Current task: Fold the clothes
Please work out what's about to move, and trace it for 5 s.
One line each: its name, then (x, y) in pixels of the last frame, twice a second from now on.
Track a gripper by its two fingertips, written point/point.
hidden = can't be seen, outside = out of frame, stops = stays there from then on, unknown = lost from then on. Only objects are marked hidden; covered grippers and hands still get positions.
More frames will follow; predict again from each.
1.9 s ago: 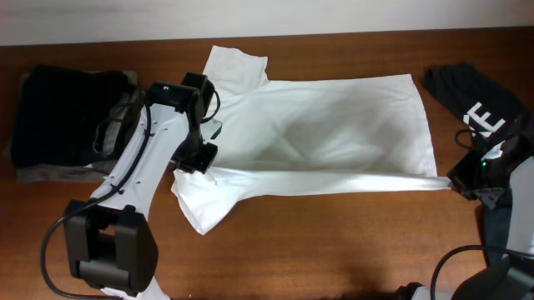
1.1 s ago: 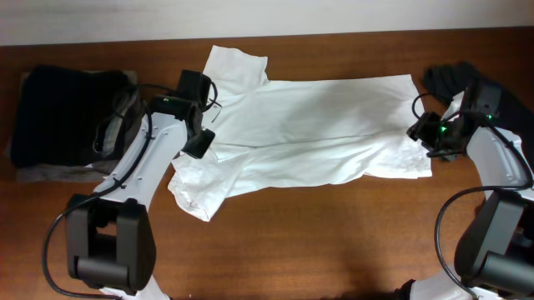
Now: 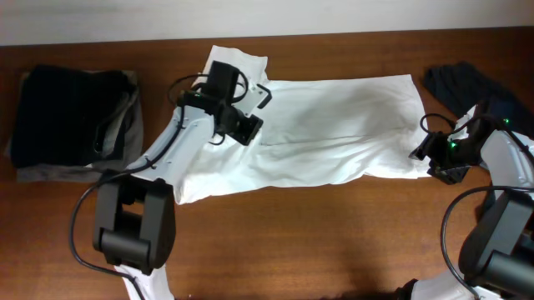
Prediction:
white T-shirt: (296, 133) (296, 133) (296, 133) (296, 133) (296, 133) (296, 133) (294, 133) (289, 133) (286, 136) (288, 143) (291, 150)
robot's left gripper: (256, 128)/(256, 128) (211, 126)/(227, 133) (212, 107)/(216, 108) (219, 134)/(219, 134) (182, 122)/(200, 130) (178, 181)/(184, 180) (179, 193)/(181, 193) (164, 189)/(164, 189) (164, 190)/(164, 190) (156, 194)/(163, 193) (151, 185)/(173, 179)
robot's right gripper: (410, 156)/(427, 171) (410, 155)/(427, 170) (410, 156)/(427, 171) (410, 156)/(427, 171) (410, 158)/(427, 174) (433, 177)/(449, 197) (423, 169)/(439, 187) (392, 171)/(411, 181) (408, 193)/(408, 193) (421, 192)/(421, 192) (398, 167)/(406, 171)

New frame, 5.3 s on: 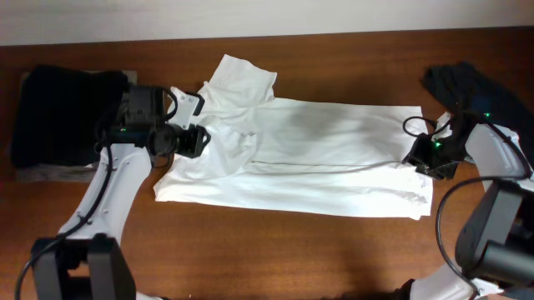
white T-shirt: (292, 154) (292, 154) (293, 154) (295, 153) (296, 168) (296, 178) (296, 180) (288, 179) (285, 170) (278, 162) (273, 158)
robot's left gripper: (192, 134)/(208, 139) (229, 69)/(251, 80) (229, 79)/(229, 79) (225, 82)/(225, 82) (209, 121)/(209, 121) (209, 164)/(209, 164) (190, 159)/(206, 163) (191, 144)/(191, 144) (177, 109)/(180, 109) (199, 138)/(199, 138) (168, 106)/(186, 105)
robot's right gripper: (403, 163)/(415, 170) (414, 117)/(436, 129) (409, 107)/(428, 117) (403, 113)/(404, 113) (429, 143)/(430, 143) (426, 185)/(426, 185) (424, 185)/(444, 197) (406, 186)/(411, 189) (427, 176)/(436, 183) (375, 152)/(380, 156) (392, 163)/(408, 176)

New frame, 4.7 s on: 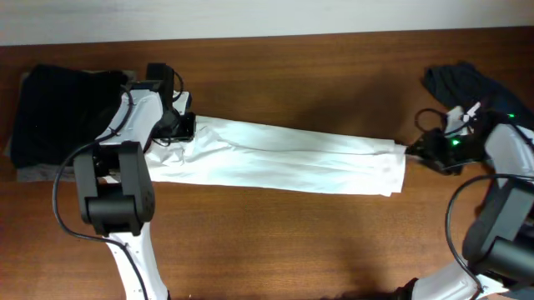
white T-shirt: (271, 158) (275, 157) (278, 156) (257, 156) (255, 156) (269, 155) (279, 157) (252, 144) (252, 143) (260, 147) (267, 151)
robot's left gripper: (185, 139)/(194, 139) (166, 103)/(185, 102) (158, 92)/(177, 92) (156, 90)/(176, 90) (150, 108)/(179, 108) (174, 147)/(202, 145) (227, 148)/(248, 148) (209, 107)/(210, 107) (235, 91)/(272, 105) (229, 163)/(237, 163) (240, 85)/(252, 89)
robot's right gripper: (403, 153)/(414, 162) (370, 166)/(375, 169) (377, 137)/(377, 137) (276, 141)/(290, 143) (243, 168)/(244, 168) (338, 169)/(338, 170) (359, 172)/(359, 172) (366, 166)/(366, 166) (358, 155)/(360, 156) (283, 160)/(284, 160) (297, 106)/(297, 106)

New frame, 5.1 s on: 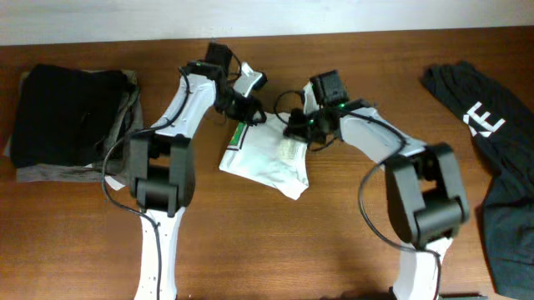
white T-shirt: (269, 152) (276, 160) (281, 167) (134, 61) (72, 106) (63, 115) stops
robot's left gripper: (258, 112)/(267, 115) (205, 107)/(229, 107) (271, 153)/(273, 154) (125, 47)/(127, 46) (28, 134)/(48, 121) (85, 113)/(87, 112) (28, 97)/(28, 97) (7, 102)/(7, 102) (13, 85)/(36, 79) (103, 83)/(161, 98) (105, 84)/(163, 99)
robot's right gripper: (286, 132)/(286, 132) (297, 143)/(297, 143) (309, 163)/(310, 163) (334, 132)/(334, 132) (334, 131)/(334, 131) (334, 130)/(334, 131) (334, 130)/(334, 130) (334, 130)/(334, 130) (340, 114)/(340, 114) (418, 156)/(474, 155) (380, 179)/(431, 154)

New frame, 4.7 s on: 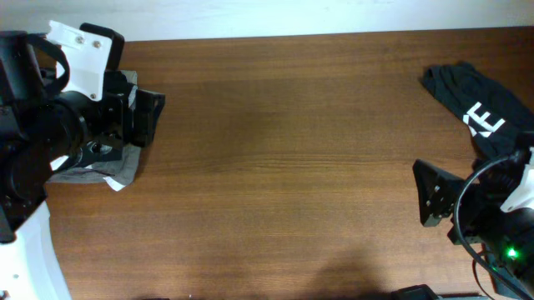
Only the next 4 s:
robot's left gripper: (103, 84)/(162, 99) (105, 85)/(163, 100) (105, 85)/(163, 100) (81, 73)/(148, 90) (154, 177)/(200, 192) (161, 185)/(205, 199) stops
robot's right gripper: (417, 162)/(472, 161) (364, 201)/(408, 179) (354, 203)/(394, 183) stops

